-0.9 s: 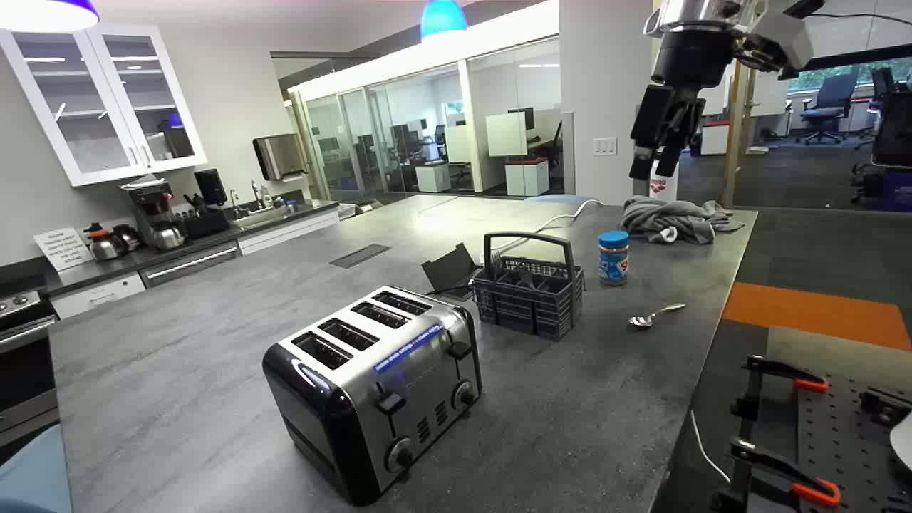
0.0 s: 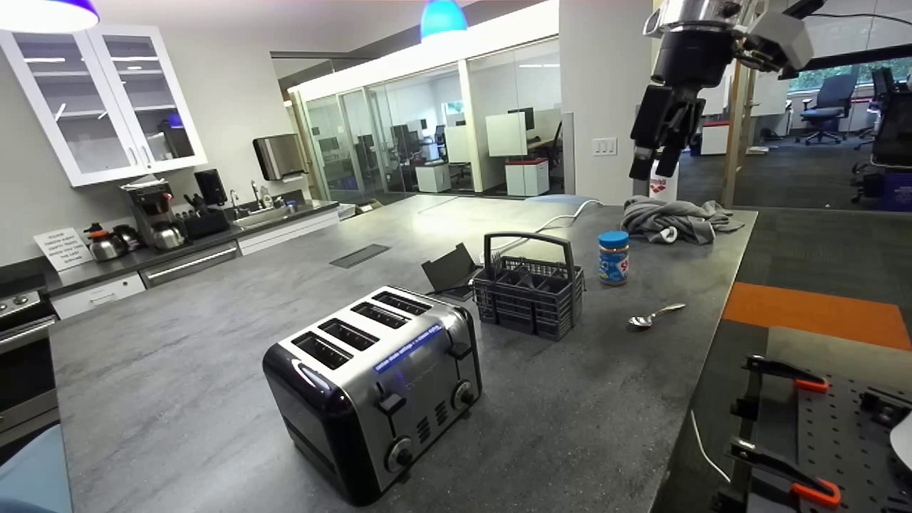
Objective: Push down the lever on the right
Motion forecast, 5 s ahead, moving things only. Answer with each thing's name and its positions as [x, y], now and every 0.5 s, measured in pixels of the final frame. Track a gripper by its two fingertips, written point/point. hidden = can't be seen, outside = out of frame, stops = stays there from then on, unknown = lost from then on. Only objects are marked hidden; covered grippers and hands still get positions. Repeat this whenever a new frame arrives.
gripper: [660, 176]/[637, 179] [651, 177]/[628, 180] [594, 234]/[570, 244] [567, 274]/[541, 288] [558, 277]/[527, 292] [508, 306]/[489, 316] [478, 331]/[478, 332] [469, 336]/[469, 337] stops

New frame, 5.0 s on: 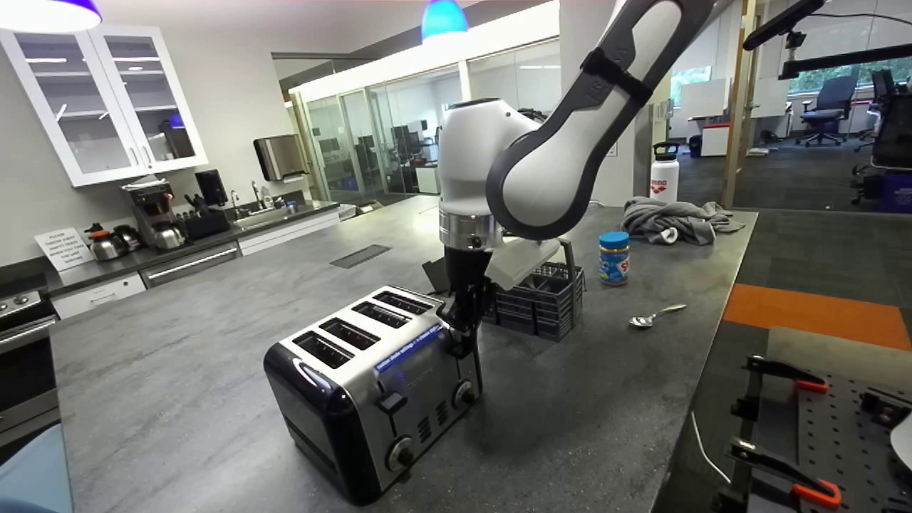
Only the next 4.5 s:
black toaster lever: [460, 353] [461, 359] [462, 365] [464, 377] stops
gripper: [468, 342]/[468, 342] [469, 349]/[469, 350] [470, 355]/[470, 355] [472, 366]/[472, 366] [473, 372]/[472, 372] [473, 374]/[473, 375] [473, 374]/[472, 374] [448, 347]/[447, 347] [439, 283]/[438, 284] [446, 262]/[446, 262]

